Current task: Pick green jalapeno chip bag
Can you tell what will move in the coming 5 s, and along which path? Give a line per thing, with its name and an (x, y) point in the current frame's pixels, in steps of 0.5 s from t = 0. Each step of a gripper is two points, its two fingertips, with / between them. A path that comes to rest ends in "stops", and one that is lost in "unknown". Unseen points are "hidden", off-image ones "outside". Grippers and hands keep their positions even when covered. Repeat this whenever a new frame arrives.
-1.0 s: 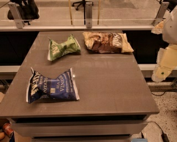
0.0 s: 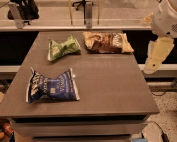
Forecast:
robot gripper with yellow fingers: (148, 72)/(140, 24) (134, 66)/(124, 20) (121, 60)/(108, 16) (109, 58)/(94, 17) (99, 57)/(85, 21) (92, 57)/(79, 23) (90, 56)/(75, 22) (87, 55)/(71, 22) (84, 54)/(66, 22) (80, 55)/(60, 26) (77, 56)/(55, 29)

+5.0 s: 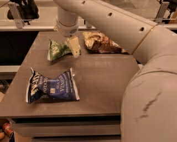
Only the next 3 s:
green jalapeno chip bag: (64, 49) (64, 49) (64, 49) (64, 49) (67, 45) (68, 41) (69, 35)
robot gripper with yellow fingers: (77, 56)/(55, 29) (73, 56)/(57, 36) (69, 55)/(58, 42) (66, 51)/(63, 46) (68, 46)/(65, 42) (69, 41)/(66, 38) (71, 35)/(67, 32)

